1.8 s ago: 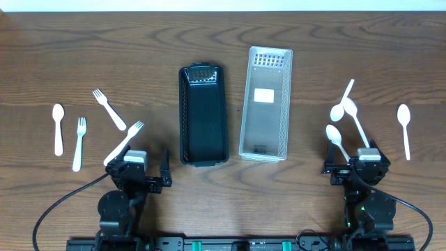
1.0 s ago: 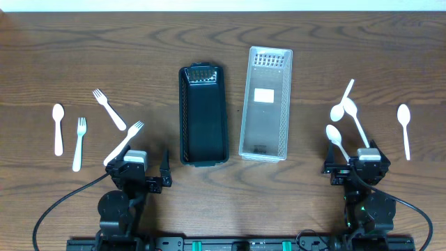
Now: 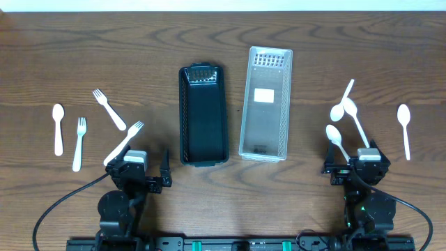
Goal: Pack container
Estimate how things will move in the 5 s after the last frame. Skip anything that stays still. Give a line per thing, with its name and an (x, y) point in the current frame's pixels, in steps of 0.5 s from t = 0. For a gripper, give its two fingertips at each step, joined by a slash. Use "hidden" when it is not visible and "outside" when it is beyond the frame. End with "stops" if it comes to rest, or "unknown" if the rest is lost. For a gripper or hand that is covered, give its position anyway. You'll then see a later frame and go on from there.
clear plastic basket: (266, 104) (266, 104) (266, 104) (266, 104) (266, 104) (264, 104) (262, 104) (258, 105) stops
robot's left gripper: (131, 148)/(167, 151) (131, 148)/(167, 151) (127, 142)/(163, 142) (117, 93)/(156, 88) (126, 93)/(147, 89) (146, 104)/(147, 104) (179, 107)/(180, 107) (182, 108)/(183, 108) (180, 107)/(184, 107) (151, 100)/(182, 101) (105, 126)/(145, 116)
robot's right gripper: (330, 141)/(370, 141) (331, 141)/(370, 141) (328, 136)/(367, 135) (332, 82)/(373, 80) (324, 74)/(328, 74) (296, 87)/(300, 87) (286, 92)/(290, 91) (281, 97)/(285, 95) (278, 99)/(283, 96) (292, 104)/(315, 96) (352, 118)/(395, 121)

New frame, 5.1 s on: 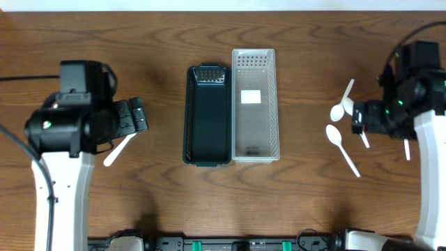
white plastic spoon: (342, 149) (342, 149) (342, 149) (342, 149) (342, 146) (339, 139) (316, 110) (265, 73) (262, 90) (259, 107) (259, 111)
white plastic spoon: (342, 102) (342, 102) (342, 102) (342, 102) (346, 94) (348, 89) stops
robot's right gripper: (355, 127)/(399, 133) (344, 135)/(384, 144) (328, 141)/(362, 140) (327, 148)/(354, 141) (332, 147)/(345, 143) (341, 144)/(341, 144) (314, 99)/(314, 99) (263, 77)/(263, 77) (252, 106)/(265, 107) (301, 35)/(327, 39) (354, 64)/(378, 73)

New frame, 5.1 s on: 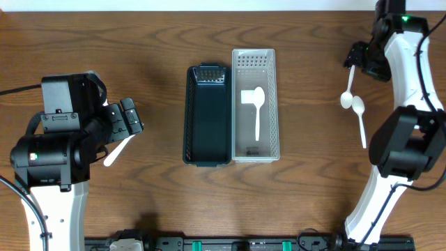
white plastic spoon: (348, 89) (348, 89) (348, 90) (346, 93) (332, 63) (275, 70) (262, 100) (262, 107) stops
robot's right gripper: (350, 68)/(374, 77) (338, 89)/(359, 97) (338, 92)/(355, 97) (346, 95)/(346, 95) (333, 69)/(334, 69) (265, 65)/(265, 65) (253, 96)/(265, 96) (329, 45)/(356, 45) (374, 102)/(410, 110) (363, 121)/(403, 128) (356, 105)/(390, 108)

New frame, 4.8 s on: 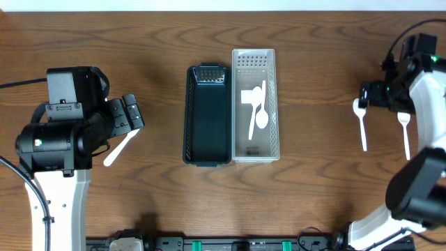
white plastic spoon: (361, 122) (361, 122) (360, 122) (352, 115) (284, 62) (254, 107) (247, 112) (242, 116) stops
robot's right gripper: (361, 104)/(398, 108) (345, 119)/(376, 122) (358, 123)/(362, 123) (350, 114)/(351, 114) (280, 66)/(281, 66) (253, 105)/(256, 105) (277, 59)/(298, 58) (418, 66)/outside (429, 107)/outside (397, 123)/(430, 133) (400, 120)/(433, 127)

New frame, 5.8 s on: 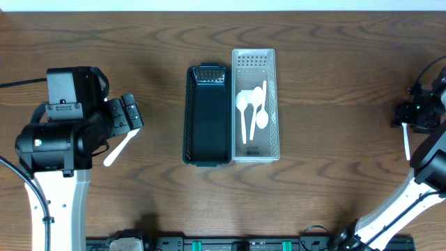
white plastic spoon: (405, 130) (388, 117) (351, 96) (273, 70) (253, 111) (253, 118) stops
robot's left gripper: (93, 124)/(133, 110) (93, 124)/(133, 110) (93, 124)/(133, 110) (93, 130)/(134, 117) (93, 131)/(134, 117) (49, 116)/(96, 98) outside/(36, 96) (22, 126)/(56, 111) (46, 130)/(77, 119) (42, 137)/(71, 124) (50, 133)/(64, 127)
robot's right gripper: (395, 127)/(414, 131) (402, 130)/(402, 130) (356, 69)/(357, 69) (266, 74)/(267, 74) (241, 105)/(254, 102) (272, 63)/(305, 56) (318, 58)/(356, 55) (330, 64)/(369, 64) stops

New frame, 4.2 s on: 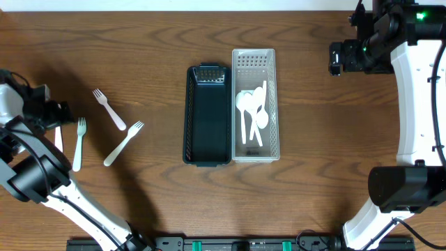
wide-handled white spoon: (58, 129) (58, 129) (56, 129) (63, 124) (90, 91) (191, 82) (206, 105) (208, 112) stops
robot's left gripper: (45, 133)/(74, 121) (44, 137)/(71, 125) (53, 131)/(61, 128) (64, 127)/(66, 126) (89, 81)/(93, 80) (191, 83)/(194, 83) (205, 105)/(208, 105) (191, 98)/(207, 103) (50, 87)/(96, 79) (50, 138)/(84, 125) (67, 146)/(97, 136)
robot's right gripper: (330, 67)/(369, 67) (330, 66)/(369, 66) (331, 65)/(369, 66) (331, 61)/(369, 61) (337, 51)/(377, 50) (398, 57)/(439, 69) (396, 57)/(435, 69) stops

